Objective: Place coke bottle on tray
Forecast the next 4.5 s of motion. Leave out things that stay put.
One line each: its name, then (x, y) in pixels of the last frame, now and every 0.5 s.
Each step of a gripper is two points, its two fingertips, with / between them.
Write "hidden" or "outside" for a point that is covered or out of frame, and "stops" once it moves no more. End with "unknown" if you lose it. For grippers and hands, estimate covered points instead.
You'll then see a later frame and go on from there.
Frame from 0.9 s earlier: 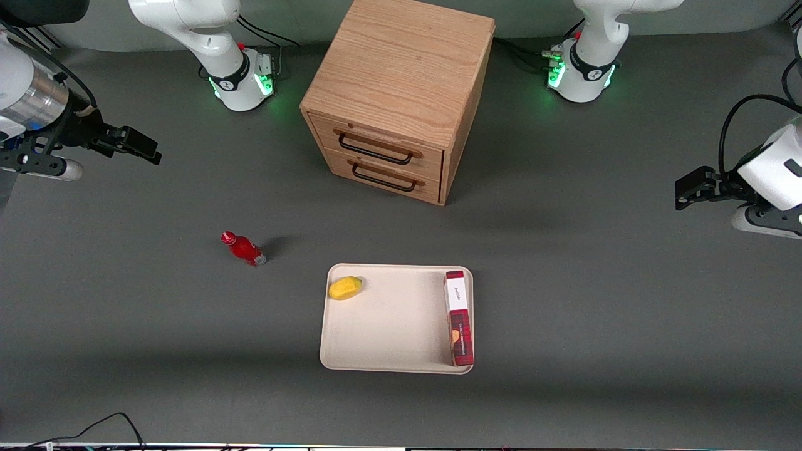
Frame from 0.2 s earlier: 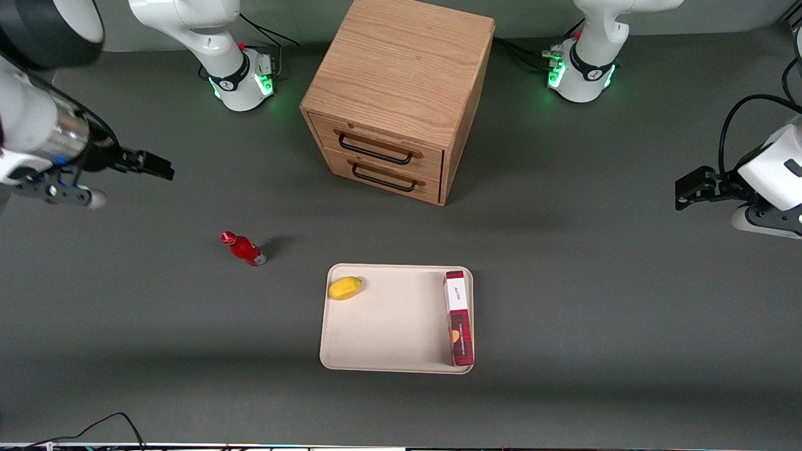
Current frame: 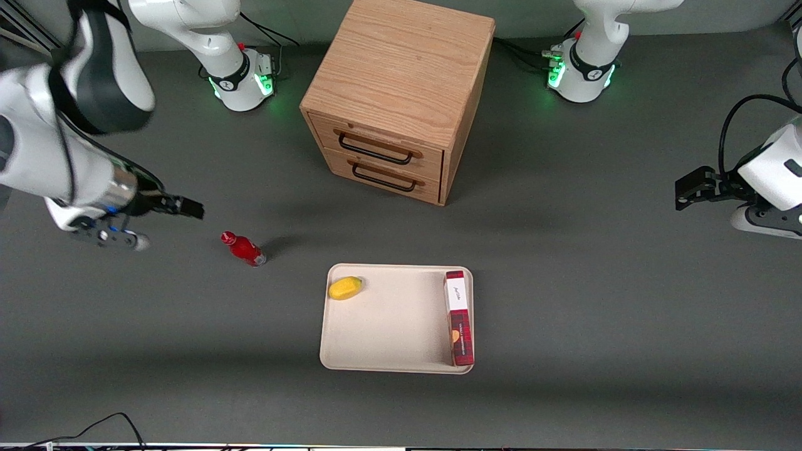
red coke bottle: (244, 249) (244, 249) (244, 249) (261, 257) (279, 266) (305, 292) (335, 335) (343, 338) stops
gripper: (164, 208)/(202, 215) (217, 238)/(249, 246) (231, 242)/(246, 245) (198, 227)/(216, 229) (170, 197)/(190, 200) (291, 289)/(306, 299) (332, 324)/(344, 335) (322, 319)/(346, 339) (218, 229)/(263, 246) (81, 158)/(126, 166)

